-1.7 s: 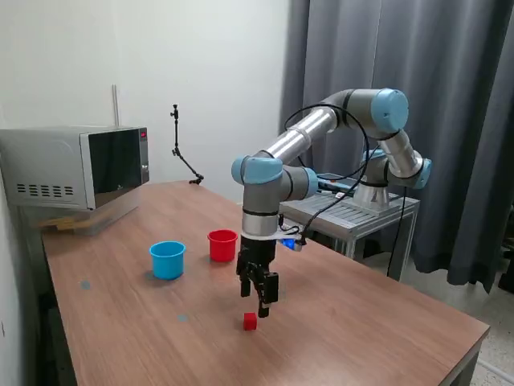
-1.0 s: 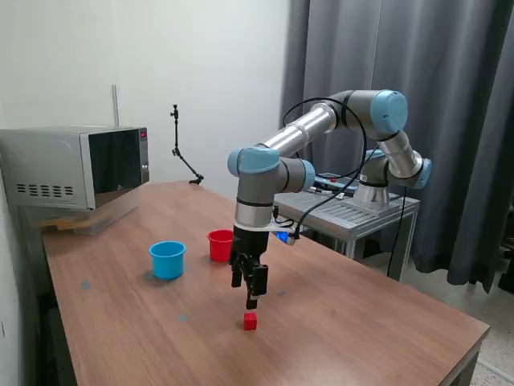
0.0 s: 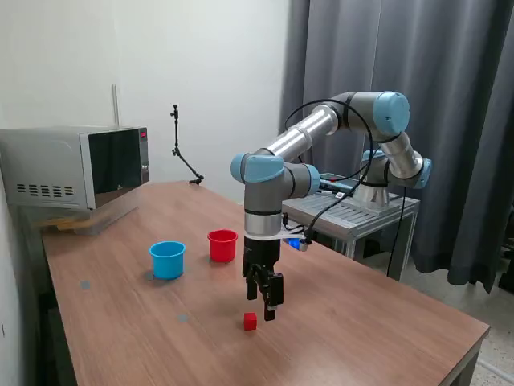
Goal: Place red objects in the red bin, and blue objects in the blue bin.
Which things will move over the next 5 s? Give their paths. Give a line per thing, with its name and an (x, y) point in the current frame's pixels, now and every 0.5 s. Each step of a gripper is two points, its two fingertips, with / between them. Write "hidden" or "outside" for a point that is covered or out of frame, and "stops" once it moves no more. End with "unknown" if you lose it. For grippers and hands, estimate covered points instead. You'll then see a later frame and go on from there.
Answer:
gripper: (252, 298)/(270, 318) (252, 302)/(268, 324) (252, 306)/(266, 329) (251, 307)/(266, 330) (250, 307)/(265, 330) (249, 306)/(263, 329) (248, 305)/(262, 329) (248, 305)/(262, 329) (248, 305)/(262, 329) (248, 306)/(261, 329) (250, 311)/(259, 327)

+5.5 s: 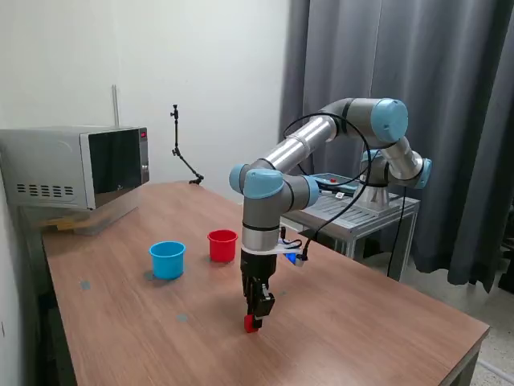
red cube: (251, 323) (246, 310) (236, 277) (224, 237) (224, 233) (225, 229) hidden hidden hidden hidden hidden
gripper: (251, 317)/(257, 326) (247, 304)/(253, 313) (238, 273)/(242, 281) (225, 235)/(226, 240) (225, 231)/(227, 236) (226, 227)/(227, 231) (236, 225)/(237, 231) (248, 224)/(249, 232) (260, 223)/(261, 233) (265, 228)/(269, 241) (269, 235)/(275, 250)

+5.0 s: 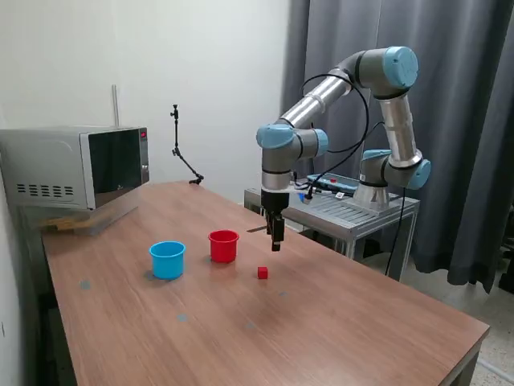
gripper: (269, 235)/(275, 250) (271, 249)/(280, 265) (272, 255)/(281, 271) (265, 253)/(272, 270) (260, 253)/(267, 270) (259, 254)/(267, 271) (260, 259)/(269, 277) (260, 261)/(269, 279) stops

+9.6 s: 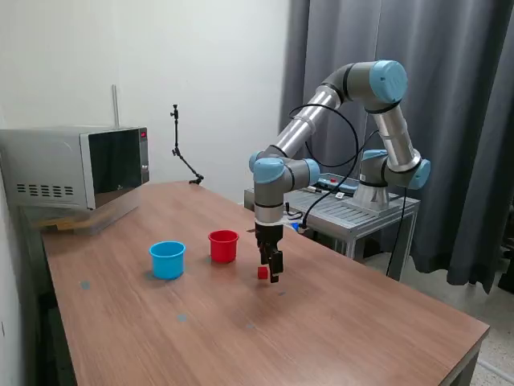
red cube: (263, 273) (263, 273) (263, 273) (263, 273) (263, 273) (263, 273) (263, 273) (263, 273) (261, 271) (246, 246) (234, 228)
gripper: (264, 264)/(275, 281) (263, 263)/(274, 281) (263, 263)/(274, 281) (263, 263)/(274, 281) (263, 262)/(273, 280) (263, 263)/(272, 279) (263, 266)/(270, 278) (264, 269)/(269, 277) (262, 268)/(266, 275) (248, 244)/(250, 250) (236, 227)/(237, 232)

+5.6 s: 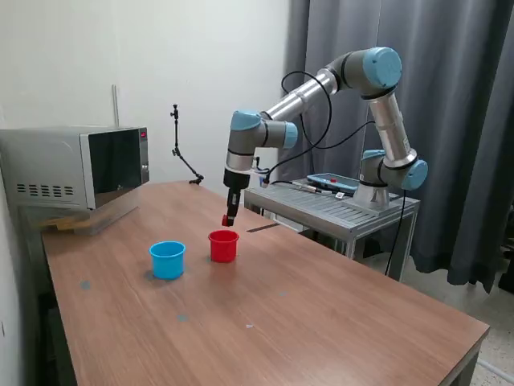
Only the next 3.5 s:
gripper: (228, 220)/(230, 225) (229, 219)/(230, 227) (230, 218)/(230, 228) (251, 187)/(256, 198) (274, 152)/(282, 162) (295, 125)/(308, 132) (305, 119)/(323, 124) (310, 117)/(330, 121)

